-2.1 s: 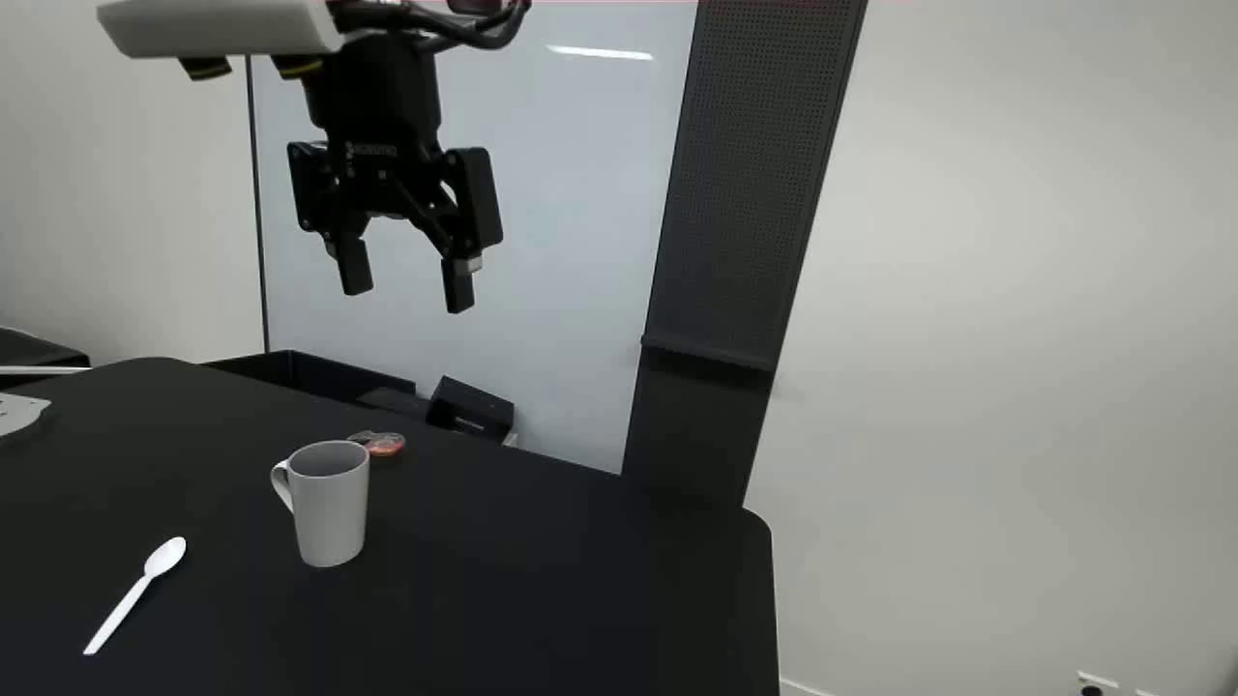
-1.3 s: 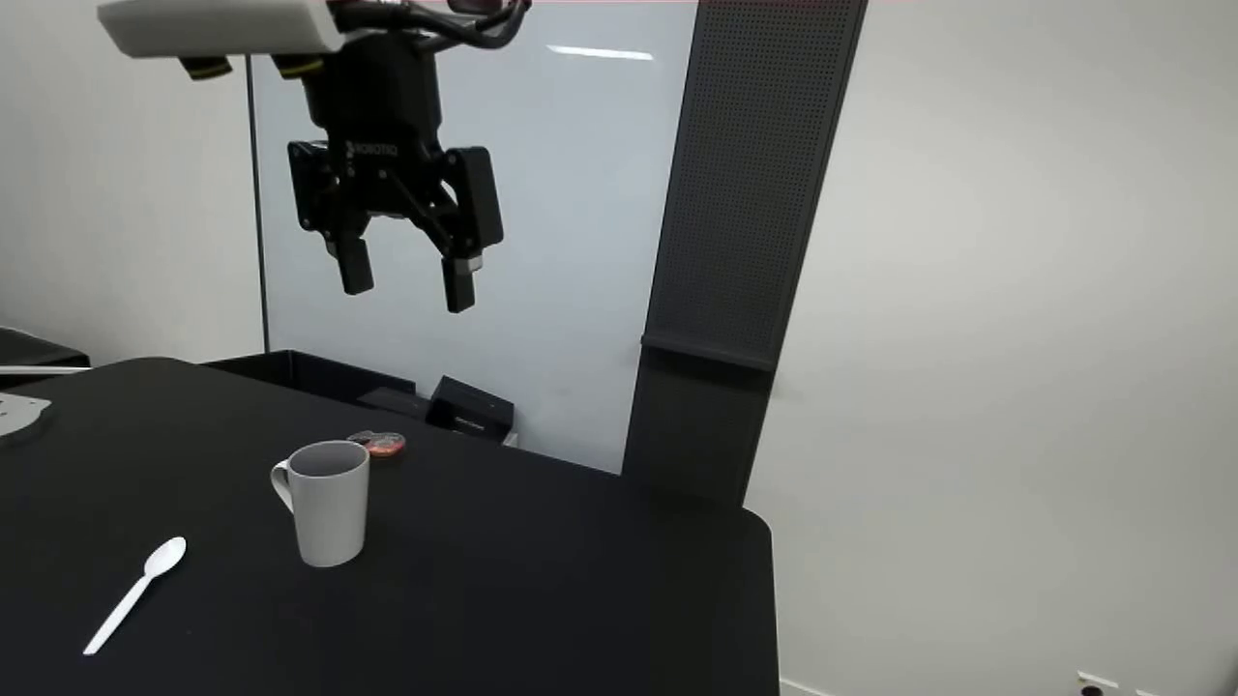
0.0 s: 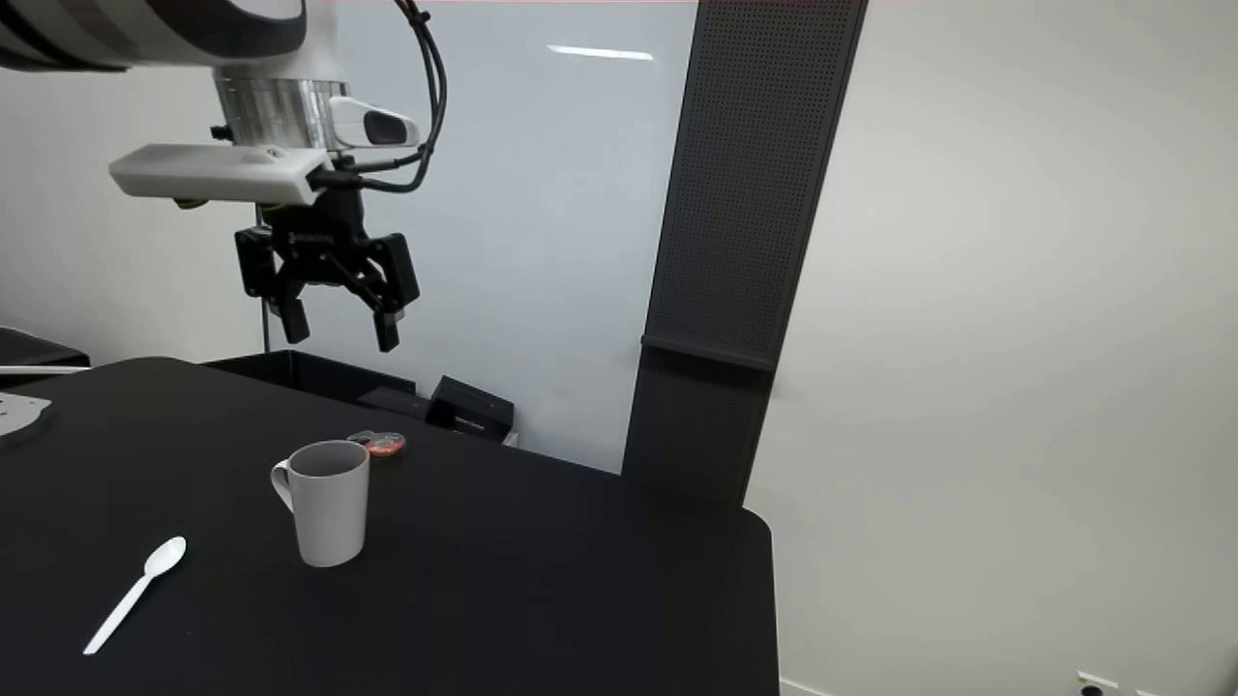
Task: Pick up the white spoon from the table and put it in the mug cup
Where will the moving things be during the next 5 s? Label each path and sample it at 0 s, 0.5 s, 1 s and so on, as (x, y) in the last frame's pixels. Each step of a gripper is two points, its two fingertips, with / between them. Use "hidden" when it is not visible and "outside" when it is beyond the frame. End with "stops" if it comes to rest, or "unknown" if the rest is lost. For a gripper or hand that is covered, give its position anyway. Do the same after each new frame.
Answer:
black two-finger gripper: (298, 340)/(387, 350) (211, 371)/(308, 382) (172, 405)/(277, 410) (156, 433)/(262, 427) (112, 428)/(215, 426) (73, 430)/(176, 434) (66, 435)/(170, 441) (66, 439)/(171, 445) (71, 463)/(175, 467) (82, 502)/(184, 507) (89, 537)/(188, 543)

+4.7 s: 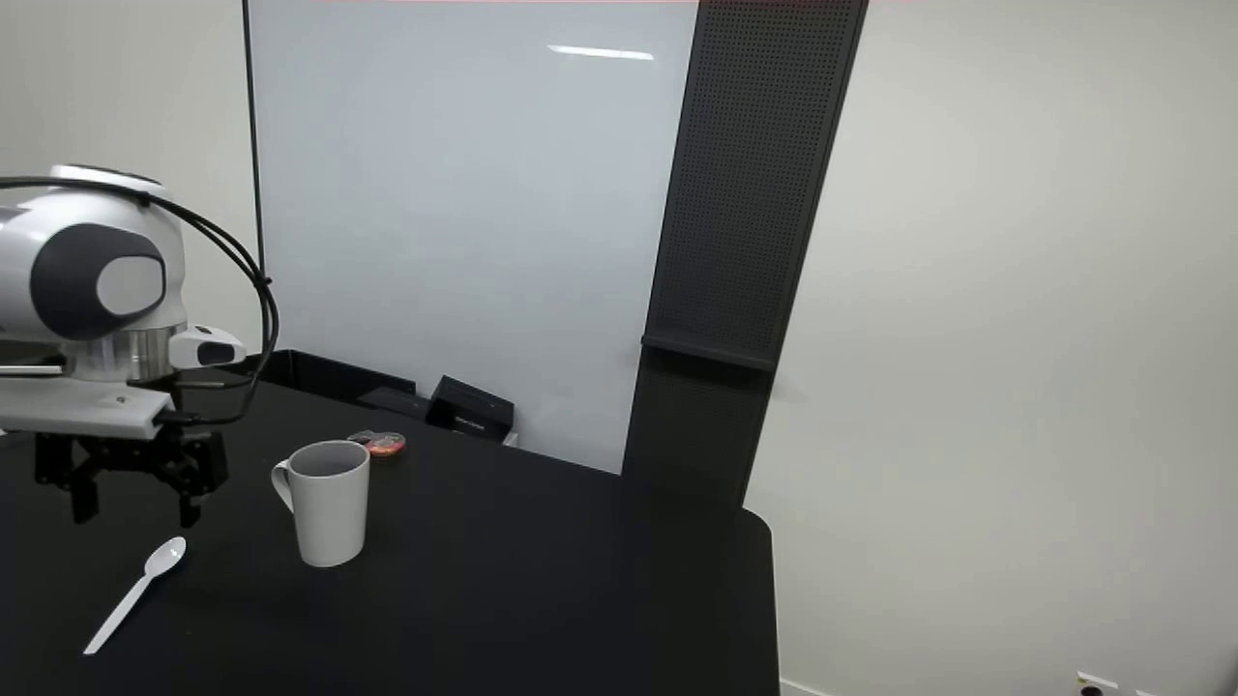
white plastic spoon: (139, 590) (139, 590) (139, 590) (139, 590) (139, 590) (140, 581) (148, 550) (162, 506) (217, 444) (290, 397) (326, 371)
black two-finger gripper: (87, 520)/(188, 526) (90, 552)/(189, 558) (94, 581)/(191, 587) (97, 588)/(192, 591) (105, 593)/(175, 594) (129, 588)/(161, 590) (140, 554)/(162, 556) (157, 509)/(172, 509) (211, 447)/(226, 444) (284, 399)/(297, 395) (321, 373)/(333, 367)

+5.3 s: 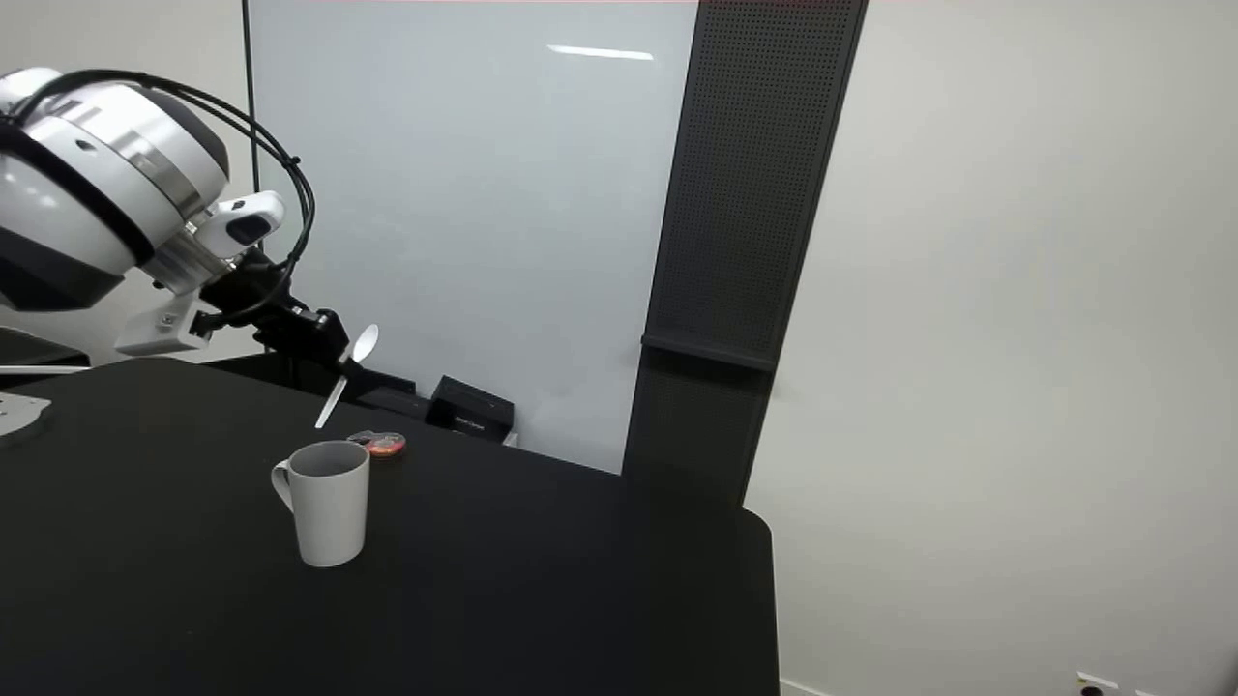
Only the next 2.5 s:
white plastic spoon: (348, 373) (346, 398) (348, 418) (343, 451) (339, 485) (337, 499)
black two-finger gripper: (344, 377)/(356, 369) (343, 400)/(354, 392) (344, 420)/(356, 412) (326, 421)/(350, 414) (307, 423)/(345, 417) (245, 418)/(299, 413)

